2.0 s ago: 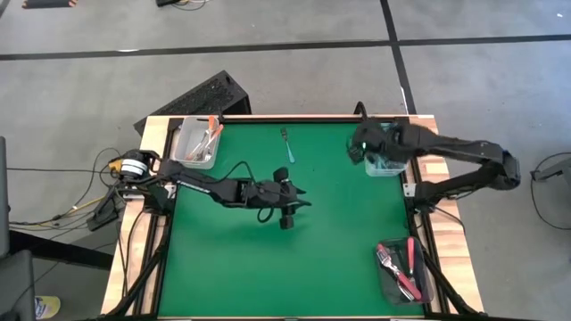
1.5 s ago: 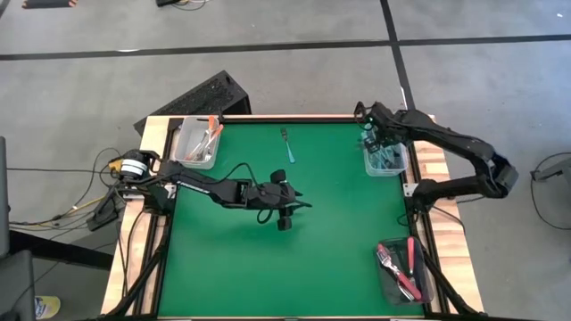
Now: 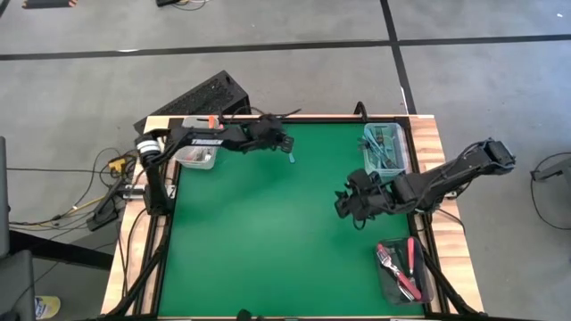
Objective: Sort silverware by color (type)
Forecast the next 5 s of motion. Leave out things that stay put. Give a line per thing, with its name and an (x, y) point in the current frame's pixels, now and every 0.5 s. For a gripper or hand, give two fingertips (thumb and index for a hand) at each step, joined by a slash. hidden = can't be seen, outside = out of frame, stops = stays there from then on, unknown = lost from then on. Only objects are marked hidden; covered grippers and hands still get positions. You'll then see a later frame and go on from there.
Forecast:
human hand: outside outside outside outside outside outside outside (237, 314)/(242, 303) (249, 302)/(256, 282) (254, 293)/(261, 273) (249, 291)/(261, 280)
robot's left gripper: (278, 134)/(284, 137) (285, 139)/(292, 142) (284, 142)/(291, 145) (284, 143)/(286, 144) (287, 137)/(290, 140) (291, 143)/(291, 144) (271, 150)/(271, 150) (279, 143)/(279, 143) (284, 145)/(284, 145) (294, 149)/(294, 149) (291, 145)/(291, 145)
robot's right gripper: (334, 192)/(344, 185) (335, 194)/(345, 186) (336, 200)/(345, 191) (337, 207)/(346, 198) (338, 207)/(346, 198) (340, 207)/(348, 197) (341, 208)/(349, 199) stops

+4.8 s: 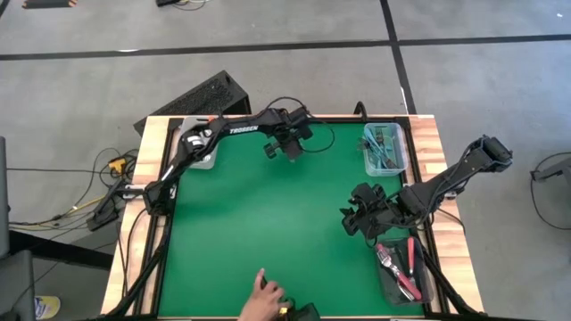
blue-handled fork: (287, 145) (287, 146) (283, 150) (276, 154) (272, 161) (268, 164) (266, 164) (266, 164) hidden (292, 207) (295, 215)
human hand: (255, 290)/(263, 269) (240, 292)/(257, 297) (225, 305)/(241, 306) (223, 314)/(244, 316) outside outside outside outside outside outside outside
robot's left gripper: (294, 148)/(294, 148) (291, 142)/(291, 142) (278, 144)/(278, 144) (270, 152)/(270, 152) (269, 161)/(269, 162) (265, 165)/(266, 171) (264, 164)/(264, 166) (270, 165)/(270, 165) (297, 176)/(297, 176) (301, 204)/(301, 204) (299, 216)/(299, 216)
robot's right gripper: (340, 210)/(348, 201) (335, 198)/(344, 191) (323, 190)/(332, 183) (324, 194)/(333, 187) (324, 197)/(333, 189) (325, 204)/(334, 196) (324, 205)/(333, 196) (323, 200)/(333, 192) (312, 200)/(322, 192) (298, 213)/(304, 200) (298, 215)/(301, 207)

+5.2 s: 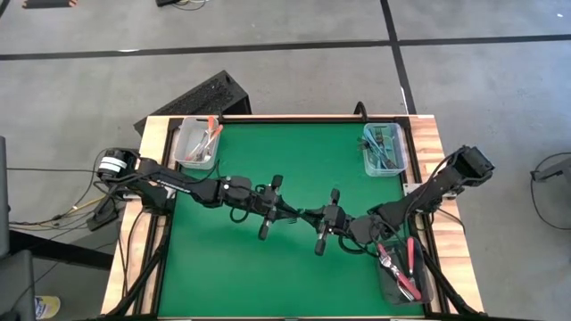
blue-handled fork: (296, 215) (322, 215) hidden hidden (371, 143) (372, 144) (372, 147) stops
robot's left gripper: (299, 216)/(299, 217) (297, 211)/(296, 217) (292, 211)/(291, 217) (294, 204)/(294, 210) (294, 202)/(294, 208) (279, 198)/(281, 204) (276, 200)/(278, 205) (270, 203)/(271, 208) (267, 207)/(267, 211) (231, 188)/(231, 192) (224, 184)/(224, 188)
robot's right gripper: (298, 212)/(298, 211) (318, 213)/(319, 213) (364, 234)/(364, 234) (378, 195)/(378, 195) (383, 143)/(383, 142) (379, 144)/(383, 142) (353, 147)/(362, 141) (320, 186)/(321, 176) (311, 214)/(309, 206) (335, 203)/(335, 200) (354, 192)/(354, 191)

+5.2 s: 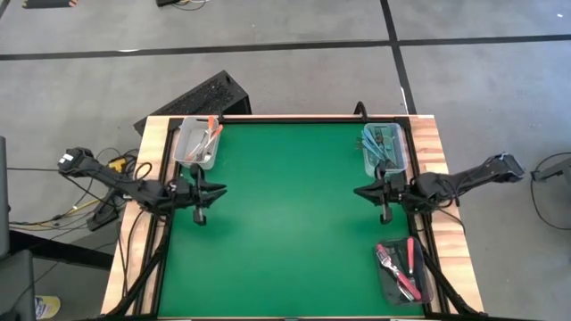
robot's right gripper: (355, 191)/(355, 190) (356, 189)/(356, 188) (354, 189)/(354, 188) (352, 186)/(352, 185) (357, 190)/(357, 189) (358, 194)/(358, 194) (364, 205)/(364, 205) (365, 200)/(365, 199) (365, 200)/(365, 199) (361, 193)/(361, 192) (359, 192)/(359, 190)

